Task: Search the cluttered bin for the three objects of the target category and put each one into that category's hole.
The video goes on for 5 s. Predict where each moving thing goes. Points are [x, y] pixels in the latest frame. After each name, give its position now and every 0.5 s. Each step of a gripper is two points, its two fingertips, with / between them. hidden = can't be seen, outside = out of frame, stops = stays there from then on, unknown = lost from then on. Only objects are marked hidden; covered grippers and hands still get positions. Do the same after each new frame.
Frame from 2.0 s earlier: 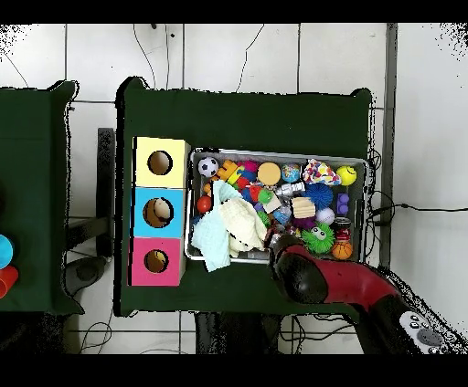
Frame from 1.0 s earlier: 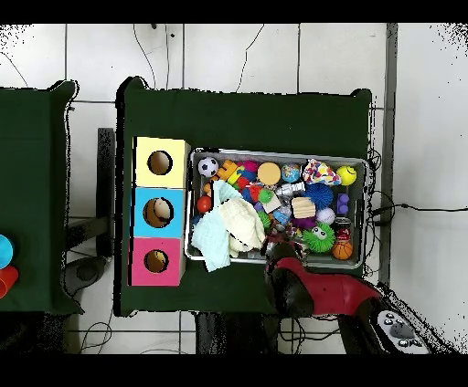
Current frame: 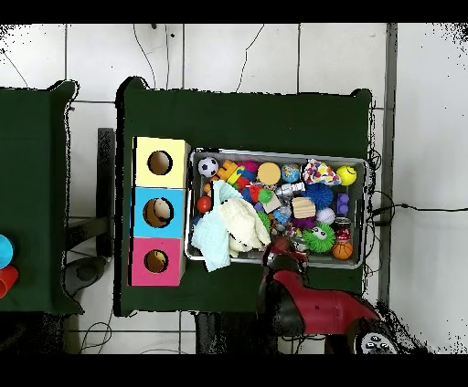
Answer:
gripper: [278, 238]/[292, 241] [278, 244]/[292, 247] [273, 241]/[286, 245] [272, 235]/[284, 240] [271, 236]/[271, 236] [260, 235]/[260, 235] [269, 232]/[269, 232] [260, 225]/[272, 229] [261, 223]/[275, 226] [267, 217]/[280, 221] [272, 213]/[285, 217]

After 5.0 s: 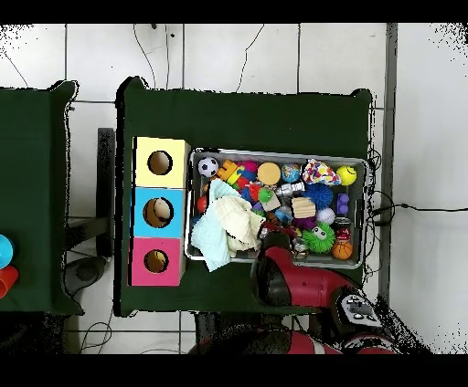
grey patterned soft toy: [283, 215] [284, 214] [286, 219] [287, 217] [291, 219] [289, 220] [284, 218] [276, 217] [269, 218] [263, 216] [261, 213]
cream cloth: [238, 222] [240, 222] [241, 223] [241, 223] [242, 224] [241, 224] [237, 222] [230, 221] [226, 221] stops
green spiky ball: [257, 220] [257, 220] [257, 220] [257, 220] [258, 221] [257, 220] [254, 219] [247, 218] [242, 218] stops
gripper: [272, 213]/[285, 217] [276, 213]/[288, 217] [276, 226]/[288, 231] [277, 226]/[289, 231] [280, 224]/[291, 229] [276, 220]/[285, 224] [268, 220]/[275, 223] [261, 221]/[268, 224] [250, 222]/[258, 224] [251, 221]/[258, 223] [251, 217]/[258, 219]

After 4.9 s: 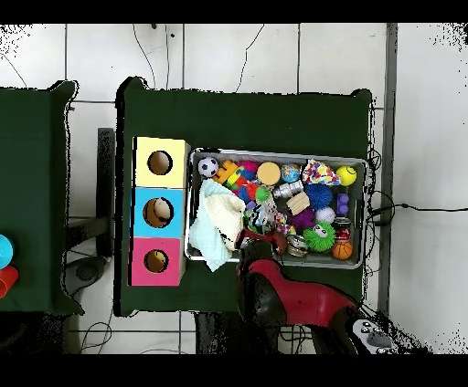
grey patterned soft toy: [260, 215] [263, 209] [279, 195] [291, 192] [294, 197] [299, 202] [303, 200] [306, 197] [312, 195] [309, 194] [306, 195]
green spiky ball: [238, 218] hidden [245, 220] [253, 223] stops
gripper: [251, 219]/[258, 221] [252, 214]/[261, 216] [267, 199]/[276, 201] [284, 194]/[292, 196] [284, 205]/[291, 207] [291, 211]/[299, 213] [299, 207]/[306, 209] [301, 205]/[315, 208] [305, 200]/[318, 204] [305, 208]/[318, 213] [295, 205]/[309, 210]

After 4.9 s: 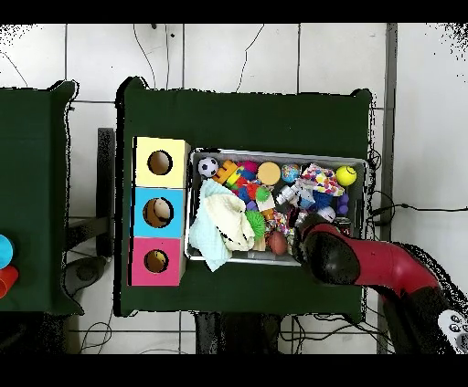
gripper: [297, 206]/[311, 211] [289, 208]/[302, 212] [272, 219]/[285, 222] [254, 221]/[268, 224] [252, 224]/[265, 226] [259, 238]/[272, 240] [272, 249]/[286, 251] [283, 251]/[297, 254] [291, 250]/[304, 255] [281, 243]/[294, 248] [282, 244]/[295, 249]

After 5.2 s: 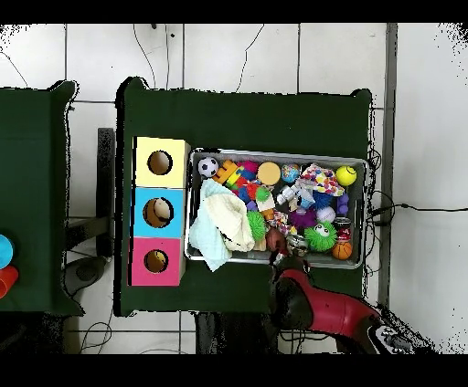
brown toy football: [275, 240] [273, 240] [269, 240] [262, 240] [260, 240] [262, 242] stops
green spiky ball: [254, 223] [254, 223] [254, 222] [250, 219] [248, 216] stops
gripper: [283, 243]/[295, 248] [278, 244]/[289, 249] [263, 246]/[274, 251] [254, 244]/[265, 250] [251, 243]/[263, 248] [250, 248]/[251, 248] [246, 250]/[246, 250] [253, 254]/[253, 254] [258, 248]/[259, 249] [251, 241]/[264, 245] [249, 243]/[262, 248]

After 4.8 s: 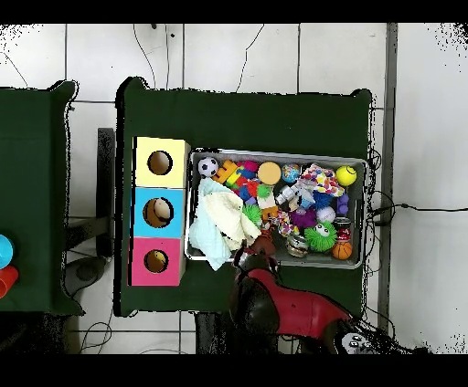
gripper: [250, 242]/[263, 247] [251, 239]/[263, 243] [255, 233]/[268, 238] [269, 225]/[282, 230] [274, 223]/[287, 228] [265, 228]/[277, 233] [260, 227]/[271, 232] [256, 226]/[267, 231] [256, 230]/[268, 234] [258, 233]/[271, 237] [261, 232]/[274, 236]

